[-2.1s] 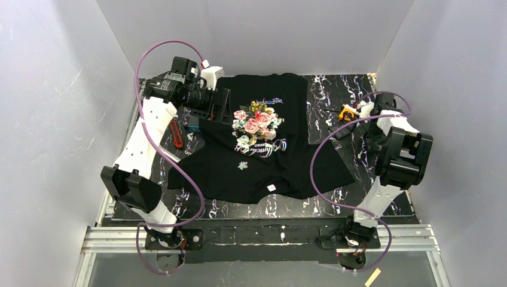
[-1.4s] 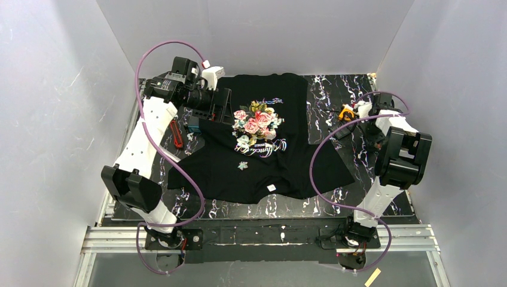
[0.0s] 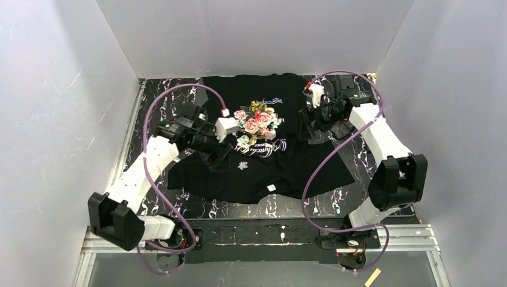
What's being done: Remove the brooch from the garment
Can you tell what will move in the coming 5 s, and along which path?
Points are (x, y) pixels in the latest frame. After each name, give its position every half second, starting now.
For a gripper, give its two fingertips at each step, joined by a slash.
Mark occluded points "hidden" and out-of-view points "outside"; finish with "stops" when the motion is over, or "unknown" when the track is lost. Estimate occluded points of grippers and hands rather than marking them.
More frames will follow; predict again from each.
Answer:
left gripper: (219, 171)/(231, 166) (235, 174)/(247, 166) (240, 174)/(251, 167) (242, 174)/(251, 168) (241, 171)/(249, 166) (242, 172)/(250, 166) (241, 168)/(247, 166) (239, 169)/(245, 166) (238, 173)/(246, 168) (239, 176)/(247, 172) (238, 176)/(244, 172)
right gripper: (303, 141)/(314, 140) (297, 152)/(308, 148) (298, 155)/(308, 151) (302, 155)/(310, 151) (301, 155)/(310, 151) (301, 155)/(310, 151) (300, 155)/(309, 151) (294, 155)/(305, 152) (292, 155)/(303, 154) (299, 158)/(309, 156) (306, 160)/(313, 157)

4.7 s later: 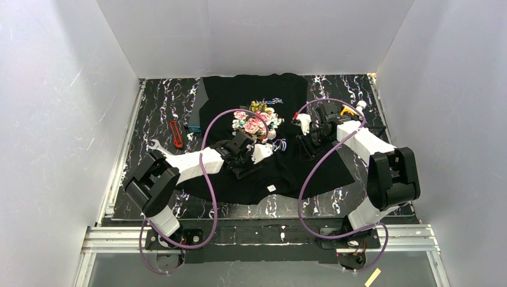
left gripper: (239, 178)/(248, 173) (236, 175)/(241, 172) (236, 170)/(239, 168) (237, 167)/(240, 166) (236, 170)/(240, 168) (236, 167)/(239, 165) (235, 163)/(238, 162) (232, 163)/(235, 162) (229, 162)/(233, 161) (238, 160)/(241, 158) (242, 154)/(246, 151)
right gripper: (303, 161)/(311, 158) (308, 160)/(314, 156) (308, 159)/(314, 156) (308, 158)/(314, 155) (307, 158)/(313, 155) (306, 157)/(313, 155) (306, 157)/(312, 155) (306, 157)/(312, 155) (305, 157)/(311, 155) (298, 160)/(305, 157) (286, 157)/(293, 155)

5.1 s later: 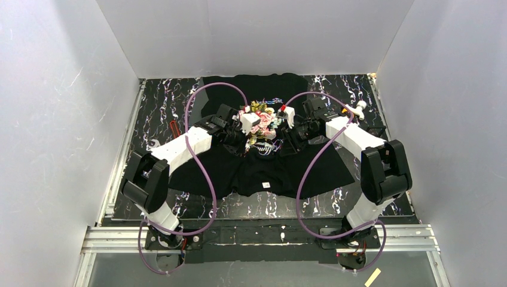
small leaf-shaped brooch: (247, 147) (249, 139) hidden hidden hidden (265, 109) (269, 111) (270, 113) (269, 113) (268, 119) (267, 124)
left gripper: (243, 152)/(246, 149) (245, 145)/(248, 142) (244, 140)/(247, 138) (244, 136)/(247, 133) (255, 125)/(258, 123) (265, 112)/(265, 110) (267, 113)/(268, 111) (267, 114)/(268, 111) (265, 114)/(266, 112) (265, 117)/(265, 115) (267, 122)/(267, 120)
right gripper: (282, 156)/(289, 155) (283, 157)/(290, 155) (285, 156)/(292, 154) (285, 153)/(292, 152) (280, 137)/(286, 136) (275, 123)/(276, 120) (273, 120)/(273, 117) (272, 118)/(273, 115) (272, 119)/(273, 116) (271, 123)/(272, 120) (269, 126)/(270, 123)

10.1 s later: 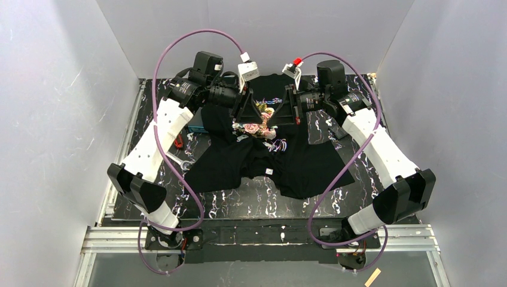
small leaf-shaped brooch: (265, 124) (264, 125) (265, 128) (265, 129) (264, 133) (257, 149) (264, 145) (265, 144) (264, 144) (264, 144) hidden
left gripper: (261, 124)/(262, 121) (262, 122)/(262, 119) (263, 125)/(264, 122) (263, 126)/(264, 123) (262, 130)/(263, 126) (255, 149)/(256, 146) (256, 150)/(257, 147) stops
right gripper: (267, 125)/(268, 122) (267, 129)/(268, 126) (268, 131)/(269, 128) (268, 131)/(269, 128) (269, 135)/(270, 132) (270, 142)/(272, 138) (267, 155)/(269, 148) (265, 159)/(267, 150) stops

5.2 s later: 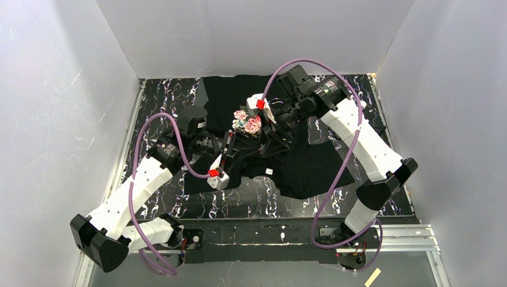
left gripper: (260, 149)/(261, 146) (248, 147)/(253, 139) (237, 144)/(246, 133) (231, 142)/(242, 128) (231, 141)/(241, 125) (230, 141)/(240, 123) (229, 141)/(239, 123) (229, 140)/(238, 122) (228, 140)/(237, 122) (210, 157)/(222, 143) (193, 175)/(208, 166)
right gripper: (262, 158)/(265, 148) (292, 150)/(297, 143) (322, 143)/(329, 137) (337, 139)/(346, 135) (335, 137)/(344, 139) (334, 136)/(343, 140) (334, 135)/(342, 139) (332, 133)/(341, 137) (330, 128)/(338, 135) (326, 134)/(337, 138) (324, 140)/(337, 140)

